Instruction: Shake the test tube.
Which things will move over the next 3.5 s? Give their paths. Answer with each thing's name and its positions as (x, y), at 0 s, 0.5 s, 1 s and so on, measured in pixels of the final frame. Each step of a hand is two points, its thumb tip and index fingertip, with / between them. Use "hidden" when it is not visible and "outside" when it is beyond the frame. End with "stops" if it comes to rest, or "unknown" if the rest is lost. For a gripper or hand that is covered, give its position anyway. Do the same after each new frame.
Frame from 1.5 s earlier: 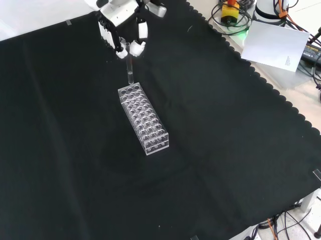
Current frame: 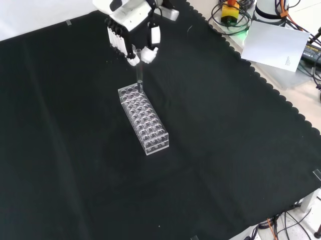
clear glass test tube: (139, 71) (127, 48) (122, 40) (126, 52) (125, 56) (122, 55) (115, 43) (119, 48)
white and black robot hand: (144, 58)/(135, 62) (131, 38)/(121, 40) (126, 30)/(116, 31) (129, 42)/(120, 43) (129, 46)/(120, 48) (126, 45)/(117, 47) (119, 34)/(110, 35) (122, 38)/(113, 39)

